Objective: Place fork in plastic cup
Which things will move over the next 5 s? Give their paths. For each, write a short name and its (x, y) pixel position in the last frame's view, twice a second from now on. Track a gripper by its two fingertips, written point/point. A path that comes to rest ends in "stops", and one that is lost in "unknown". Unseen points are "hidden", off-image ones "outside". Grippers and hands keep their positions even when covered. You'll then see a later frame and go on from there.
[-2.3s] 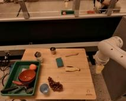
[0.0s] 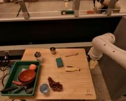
robot's right gripper: (92, 68)/(88, 55) (88, 66)/(85, 53) (85, 64)/(83, 52) (83, 63)/(80, 50) (81, 61)/(79, 49) (80, 60)/(78, 48) (79, 58)/(78, 47) (79, 58)/(78, 47) (79, 58)/(79, 47) (78, 58)/(78, 48) (77, 58)/(77, 48)

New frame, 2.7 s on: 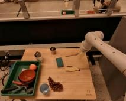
robot's right gripper: (79, 59)/(78, 47) (78, 58)/(78, 47) (78, 58)/(78, 47) (79, 58)/(78, 47) (78, 58)/(78, 48) (77, 58)/(77, 48) (77, 59)/(77, 49) (77, 59)/(77, 49) (76, 59)/(76, 50) stops

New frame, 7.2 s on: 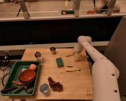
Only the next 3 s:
robot's right gripper: (75, 60)/(72, 51) (74, 61)/(71, 52) (73, 60)/(71, 54) (74, 60)/(72, 54) (73, 60)/(71, 54) (73, 59)/(72, 56) (72, 57)/(72, 57)

